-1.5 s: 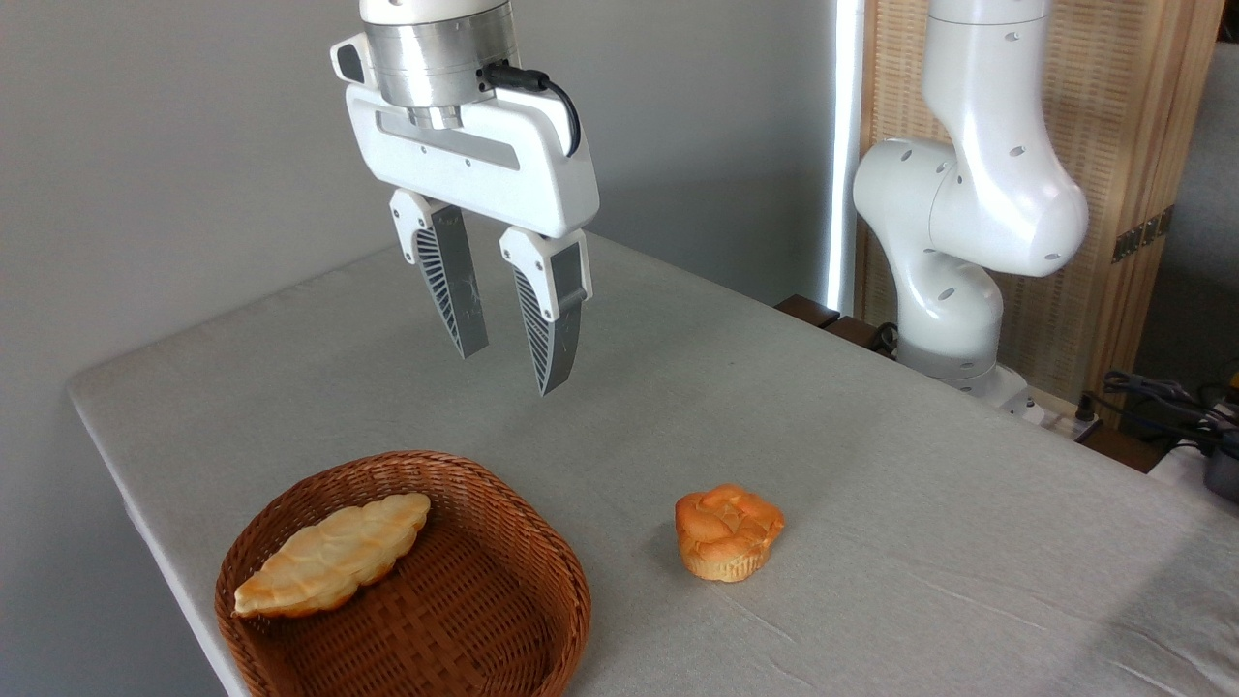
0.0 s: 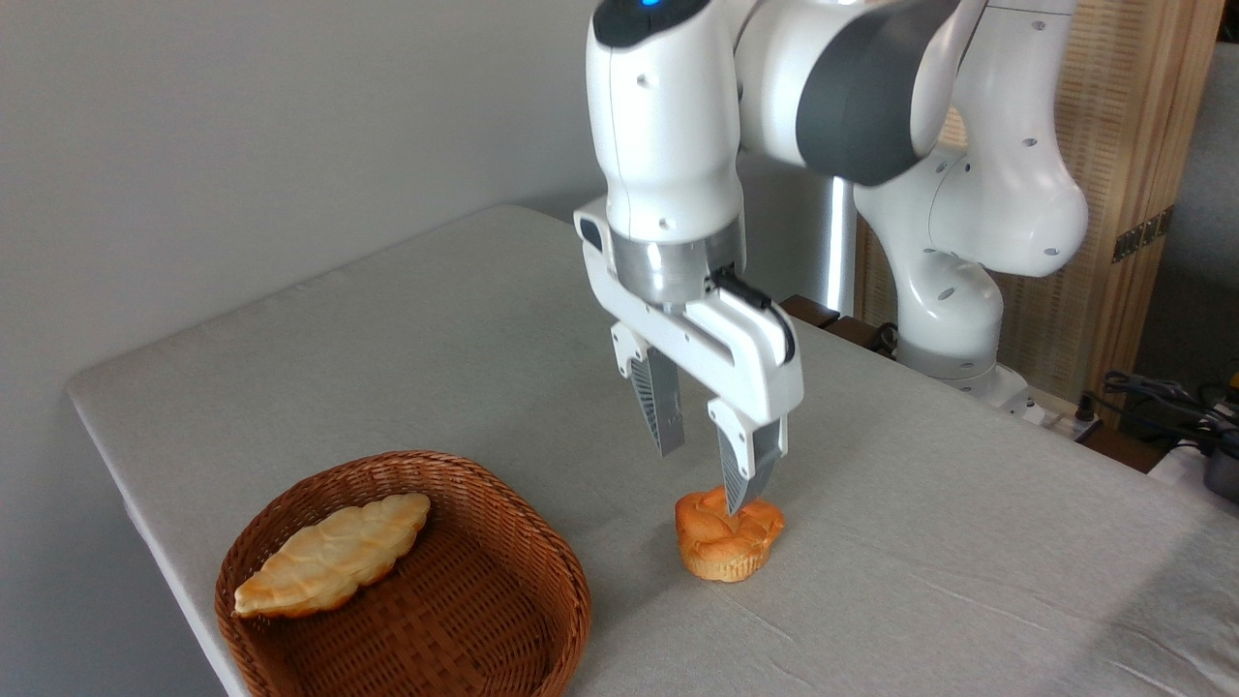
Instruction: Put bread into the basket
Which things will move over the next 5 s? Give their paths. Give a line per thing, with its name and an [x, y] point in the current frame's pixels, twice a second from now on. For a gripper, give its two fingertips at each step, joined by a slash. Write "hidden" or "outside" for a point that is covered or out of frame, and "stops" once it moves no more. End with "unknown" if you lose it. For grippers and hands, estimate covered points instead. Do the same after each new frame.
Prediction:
orange muffin-shaped bread: [728, 532] [723, 532] [718, 531] [673, 489] [600, 420] [496, 486] [445, 544] [431, 612] [428, 625] stops
robot gripper: [672, 451]/[741, 511] [673, 483]/[723, 525] [675, 514]/[704, 539] [631, 480]/[651, 498] [558, 403]/[575, 420] [451, 468]/[469, 487] [399, 510]/[415, 537] [381, 535]/[392, 583] [415, 396]/[469, 444] [453, 342]/[521, 391] [458, 340]/[526, 390]

